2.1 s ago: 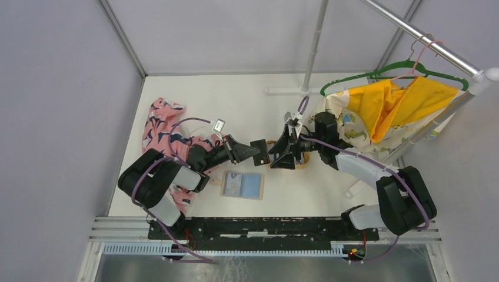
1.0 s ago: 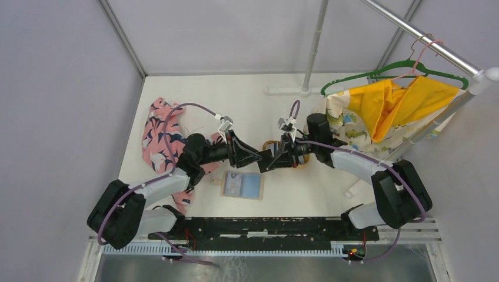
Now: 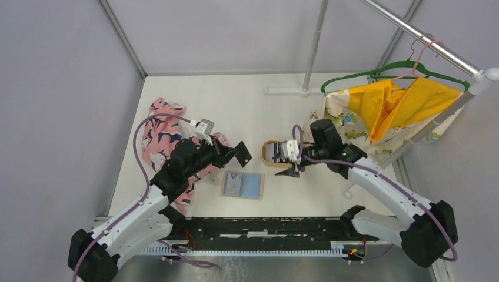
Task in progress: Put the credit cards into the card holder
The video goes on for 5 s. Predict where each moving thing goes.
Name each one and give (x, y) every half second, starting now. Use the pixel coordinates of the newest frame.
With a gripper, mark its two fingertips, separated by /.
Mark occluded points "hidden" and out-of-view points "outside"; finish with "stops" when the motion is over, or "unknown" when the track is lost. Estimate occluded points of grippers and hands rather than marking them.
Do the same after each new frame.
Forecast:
black credit card: (242, 154) (229, 157) (231, 161) (236, 169) (236, 174) (235, 177) (236, 179) (238, 182) (240, 183) stops
robot's left gripper: (238, 150)/(238, 150) (223, 154)/(223, 154) (227, 157)/(227, 157) (232, 167)/(232, 167) (232, 168)/(232, 168) (230, 173)/(230, 173) (231, 175)/(231, 175) (230, 177)/(230, 177) (233, 177)/(233, 177) stops
robot's right gripper: (274, 174)/(271, 159) (256, 210)/(254, 208) (261, 195)/(260, 193) (268, 190)/(266, 183) (264, 185)/(266, 172) (260, 180)/(265, 172) stops

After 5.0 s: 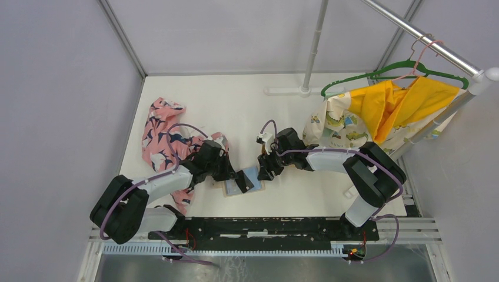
black credit card: (243, 181) (244, 182) (245, 181) (246, 181) (246, 181) hidden hidden hidden (245, 171) stops
robot's left gripper: (237, 176)/(237, 176) (237, 177)/(237, 177) (239, 176)/(239, 176) (240, 175)/(241, 175) (240, 174)/(242, 174) (240, 174)/(242, 174) (240, 174)/(243, 174) (239, 174)/(244, 174) (233, 172)/(240, 171) (225, 171)/(231, 171) (232, 165)/(233, 165)
robot's right gripper: (259, 178)/(265, 170) (258, 177)/(264, 169) (258, 177)/(264, 169) (259, 178)/(264, 168) (246, 193)/(246, 193) (229, 184)/(229, 184) (236, 183)/(236, 183) (243, 179)/(243, 179) (249, 178)/(248, 177) (257, 187)/(252, 169) (269, 177)/(269, 174)

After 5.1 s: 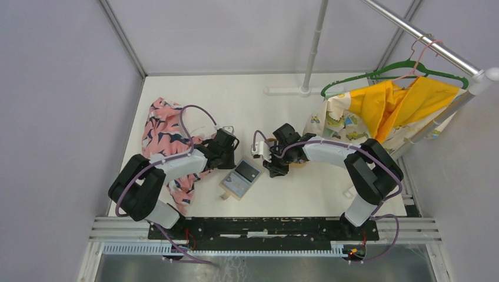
black credit card: (247, 171) (250, 175) (253, 178) (258, 180) (267, 182) (271, 183) (274, 183) stops
card holder with blue sleeves: (242, 178) (244, 180) (246, 181) (251, 182) (259, 184) (264, 185) (267, 185) (270, 185) (273, 186) stops
oval wooden tray: (286, 151) (286, 146) (286, 140) stops
robot's left gripper: (232, 165)/(233, 165) (249, 164)/(251, 164) (235, 153)/(241, 154) (215, 187)/(225, 184) (233, 181)/(240, 179) (246, 181)/(253, 179) (239, 182)/(250, 180) (250, 182)/(258, 181) (251, 182)/(258, 181) (253, 182)/(260, 181) (247, 182)/(254, 181)
robot's right gripper: (271, 176)/(271, 173) (280, 158)/(282, 152) (271, 185)/(272, 172) (266, 183)/(268, 173) (266, 180)/(269, 173) (274, 173)/(279, 168) (280, 182)/(286, 177) (279, 180)/(283, 177) (278, 177)/(281, 175) (275, 180)/(280, 176) (276, 183)/(279, 179)

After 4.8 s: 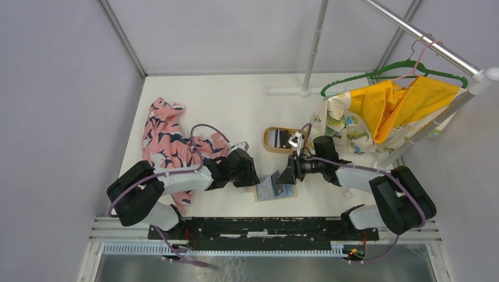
black credit card: (278, 184) (276, 184) (273, 184) (271, 184) (270, 185) hidden hidden hidden hidden hidden (265, 182)
robot's left gripper: (252, 182)/(259, 182) (249, 178)/(253, 178) (258, 180)/(263, 179) (262, 182)/(266, 181) (262, 182)/(266, 182) (262, 182)/(266, 182) (262, 182)/(266, 182) (262, 182)/(266, 182) (262, 182)/(266, 182) (260, 183)/(264, 182) (253, 183)/(257, 183)
robot's right gripper: (275, 182)/(279, 178) (275, 184)/(278, 181) (274, 187)/(276, 184) (272, 188)/(274, 184) (274, 187)/(276, 175) (273, 195)/(270, 173) (274, 197)/(271, 175) (273, 198)/(272, 176) (273, 194)/(274, 172) (274, 190)/(276, 168) (278, 183)/(282, 162)

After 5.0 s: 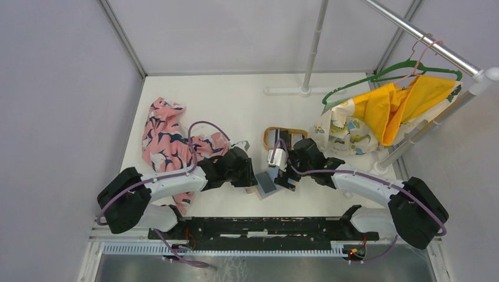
yellow patterned garment on green hanger: (385, 113) (387, 112) (393, 109) (398, 107) (399, 106) (398, 106) (398, 105) (398, 105) (400, 105) stops
robot's left gripper: (252, 183)/(257, 182) (259, 173)/(259, 173) (247, 141)/(259, 141) (255, 147)/(261, 147) (261, 142)/(266, 142) (264, 143)/(267, 143) (265, 144)/(268, 144) (260, 138)/(263, 138) (249, 145)/(253, 145) stops
robot's right gripper: (278, 183)/(282, 162) (274, 171)/(277, 149) (271, 141)/(283, 131) (276, 139)/(285, 137) (274, 138)/(281, 138) (273, 136)/(276, 137) (271, 136)/(277, 137) (271, 137)/(275, 137) (275, 137)/(278, 138) (277, 137)/(280, 138) (282, 137)/(283, 137)

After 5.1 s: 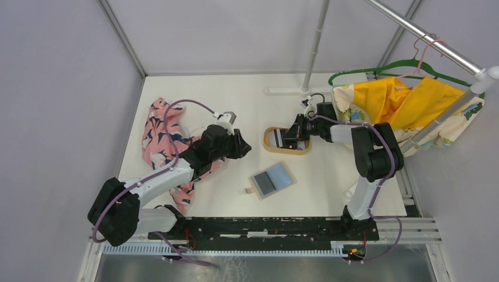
black credit card: (290, 139) (286, 133) (283, 136) (278, 146) (271, 156) (269, 161) (262, 172) (266, 175) (266, 175) (267, 174) (270, 171)
yellow patterned garment on green hanger: (403, 106) (403, 106) (403, 111) (400, 112) stops
robot's left gripper: (246, 147)/(250, 147) (242, 144)/(248, 145) (233, 142)/(249, 144) (246, 154)/(255, 159) (258, 157)/(264, 163) (269, 166)/(269, 166) (260, 178)/(260, 178) (263, 180)/(263, 180) (263, 181)/(263, 181) (257, 168)/(262, 176) (242, 174)/(252, 177)
robot's right gripper: (283, 137)/(283, 137) (288, 130)/(288, 130) (288, 134)/(288, 134) (281, 148)/(281, 148) (274, 156)/(274, 156) (273, 158)/(273, 158) (274, 169)/(270, 155) (273, 175)/(270, 166) (271, 172)/(271, 169) (272, 172)/(272, 172) (278, 166)/(278, 166)

